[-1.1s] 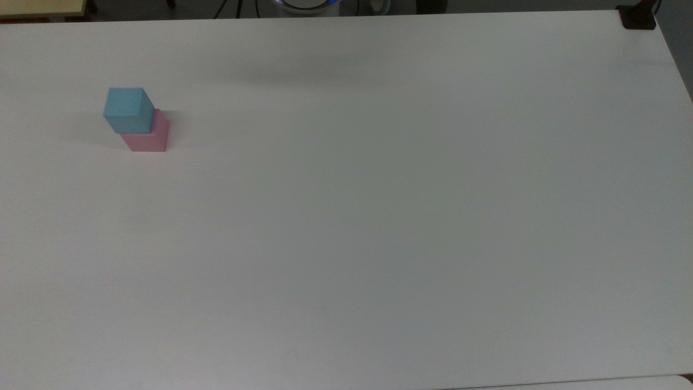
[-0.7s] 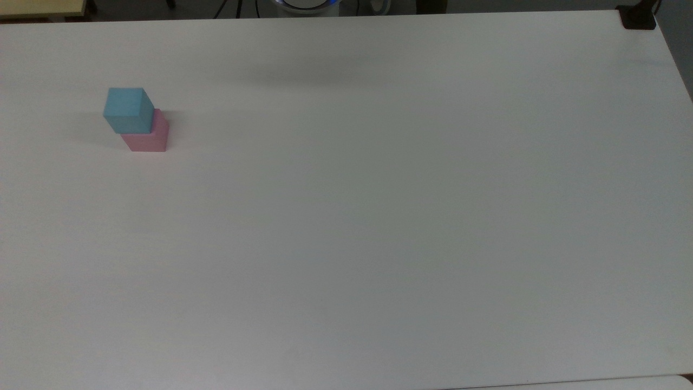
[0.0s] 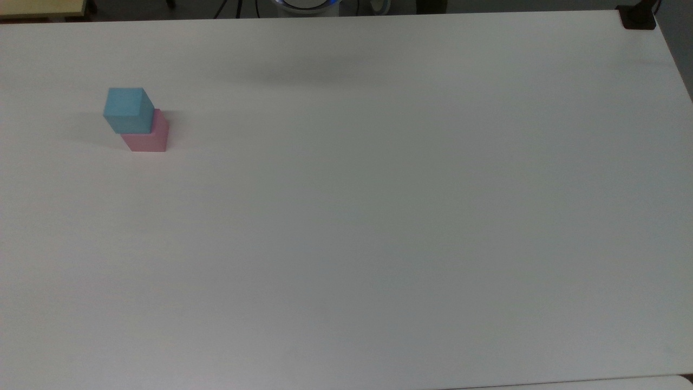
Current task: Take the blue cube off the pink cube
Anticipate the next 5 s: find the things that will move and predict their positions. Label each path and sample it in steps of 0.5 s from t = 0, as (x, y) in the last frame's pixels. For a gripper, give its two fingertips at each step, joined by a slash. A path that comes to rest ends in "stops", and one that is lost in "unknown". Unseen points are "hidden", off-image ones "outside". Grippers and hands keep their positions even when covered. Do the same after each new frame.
blue cube: (129, 110) (129, 110) (129, 110) (129, 110) (129, 110) (131, 113) (164, 130) (208, 157) (225, 177) stops
gripper: outside outside (81, 51)/(136, 49) (94, 88)/(146, 89) (101, 98)/(152, 98) (111, 107)/(143, 109) (140, 126)/(172, 128) (203, 157)/(233, 160) (204, 170)/(243, 174) (171, 122)/(224, 130) outside/(217, 7)

